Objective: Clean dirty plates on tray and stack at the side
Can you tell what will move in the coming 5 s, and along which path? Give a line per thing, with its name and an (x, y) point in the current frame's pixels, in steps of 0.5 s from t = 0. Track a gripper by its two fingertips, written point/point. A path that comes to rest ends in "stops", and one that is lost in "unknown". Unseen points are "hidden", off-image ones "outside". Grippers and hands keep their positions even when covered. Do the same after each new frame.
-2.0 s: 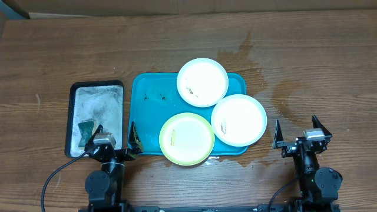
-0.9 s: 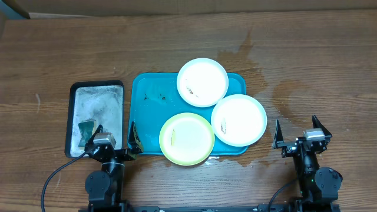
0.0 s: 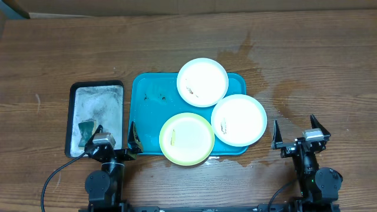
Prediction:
yellow plate: (187, 139) (187, 139) (187, 139) (187, 139) (187, 139) (187, 139) (187, 139) (187, 139) (187, 139) (185, 138) (176, 133)
robot's left gripper: (102, 126)/(132, 123) (96, 122)/(128, 119) (86, 92)/(126, 94) (90, 94)/(117, 89) (69, 111)/(106, 101) (77, 106)/(111, 96) (79, 107)/(113, 98) stops
robot's right gripper: (276, 121)/(310, 116) (268, 123)/(301, 113) (284, 95)/(320, 88) (282, 85)/(292, 85) (228, 115)/(238, 115) (209, 135)/(218, 133) (213, 134)/(214, 134) (209, 136)/(215, 135) (214, 141)/(220, 141) (213, 143)/(214, 144) (196, 139)/(203, 139)

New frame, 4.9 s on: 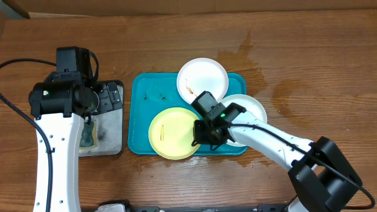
yellow plate: (176, 133) (176, 133) (176, 133) (176, 133) (176, 133) (175, 130) (174, 125) stops
green and yellow sponge: (88, 134) (88, 134) (88, 134) (88, 134) (88, 134) (88, 134) (88, 134) (88, 134) (88, 134) (90, 131) (93, 126)
robot's left gripper: (80, 109)/(114, 99) (80, 109)/(114, 100) (80, 110)/(114, 100) (80, 110)/(114, 101) (80, 112)/(114, 103) (80, 113)/(114, 103) (82, 115)/(114, 106) (76, 131)/(93, 122) (77, 135)/(97, 125) (87, 132)/(100, 126) (87, 114)/(104, 105)
robot's right gripper: (198, 139)/(203, 139) (196, 132)/(205, 132) (189, 131)/(211, 131) (188, 133)/(209, 135) (194, 134)/(204, 135) (200, 134)/(200, 134) (200, 122)/(200, 122) stops

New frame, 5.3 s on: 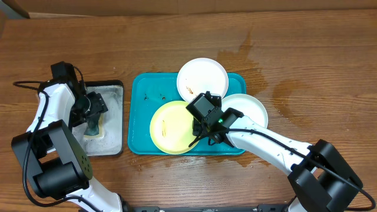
green and yellow sponge: (93, 125) (93, 125) (95, 120) (97, 115) (99, 111) (105, 110) stops
robot's left gripper: (86, 120)/(104, 111) (85, 126)/(104, 116) (87, 127)/(106, 118) (96, 113)/(109, 105) (94, 110)/(109, 101) (99, 109)/(110, 103) (89, 107)/(112, 96) (98, 105)/(119, 98) (97, 104)/(118, 97) (98, 106)/(118, 99) (99, 107)/(115, 102)
robot's right gripper: (204, 125)/(204, 125) (201, 124)/(204, 125) (200, 126)/(206, 127) (199, 126)/(205, 127) (195, 123)/(205, 124) (194, 123)/(203, 124) (194, 123)/(203, 124) (194, 123)/(203, 124) (194, 123)/(203, 124) (198, 124)/(200, 124) (198, 124)/(200, 124)

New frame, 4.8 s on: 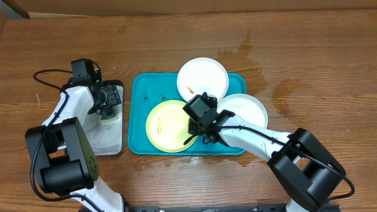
green and yellow sponge: (108, 110) hidden hidden hidden (110, 109) (109, 109) (109, 108) (109, 108) (110, 118) (100, 113) (91, 107)
robot's left gripper: (99, 104)/(116, 99) (106, 104)/(108, 104) (102, 121)/(117, 116) (94, 117)/(118, 108) (98, 112)/(119, 104) (99, 105)/(116, 98) (104, 100)/(110, 98) (104, 101)/(110, 99) (108, 110)/(109, 110) (93, 95)/(94, 95) (88, 92)/(88, 92)
robot's right gripper: (198, 124)/(200, 124) (198, 124)/(200, 124) (197, 124)/(200, 124) (197, 124)/(201, 124) (196, 124)/(201, 124) (196, 124)/(201, 124) (196, 124)/(201, 124) (196, 122)/(201, 123) (198, 123)/(199, 123) (194, 122)/(202, 123) (191, 120)/(205, 122)

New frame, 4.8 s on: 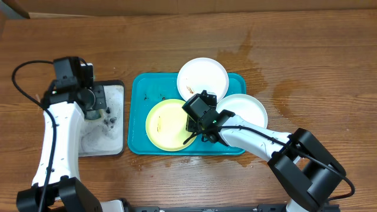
green and yellow sponge: (94, 110) (86, 101) (83, 94) (85, 91) (131, 95) (163, 113) (168, 128) (165, 131) (164, 131) (165, 127) (166, 122)
robot's left gripper: (93, 99)/(93, 99) (87, 90)/(87, 90) (80, 77)/(80, 77) (82, 77)/(83, 77) (131, 83)/(131, 83) (177, 106)/(177, 106) (175, 119)/(175, 119) (171, 125)/(171, 125) (167, 122)/(168, 123) (167, 114)/(167, 115) (167, 111)/(167, 111)
robot's right gripper: (191, 121)/(205, 122) (191, 120)/(205, 122) (191, 120)/(205, 121) (192, 121)/(204, 122) (197, 122)/(197, 122) stops

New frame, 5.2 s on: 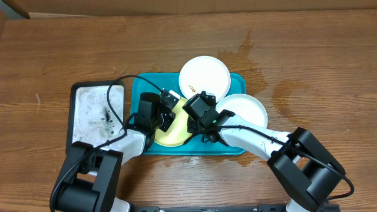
yellow plate: (171, 121) (171, 120) (171, 121) (168, 118) (161, 109) (155, 100) (136, 92) (112, 96) (94, 98) (93, 97) (99, 95)
green and yellow sponge: (166, 121) (166, 114) (150, 105) (119, 103) (104, 95) (89, 87) (82, 80) (83, 77) (84, 75) stops
robot's left gripper: (167, 107)/(167, 107) (167, 96)/(167, 96) (160, 63)/(160, 63) (109, 103)/(109, 103) (98, 105)/(98, 105) (83, 80)/(85, 79) (81, 67)/(81, 67) (83, 66)/(83, 66) (86, 62)/(86, 62) stops
robot's right gripper: (197, 122)/(197, 122) (197, 122)/(197, 122) (197, 122)/(198, 122) (197, 123)/(197, 123) (191, 117)/(191, 117) (184, 100)/(184, 100) (168, 80)/(168, 80) (139, 94)/(139, 94) (117, 86)/(117, 86) (114, 79)/(114, 79) (127, 87)/(127, 87)

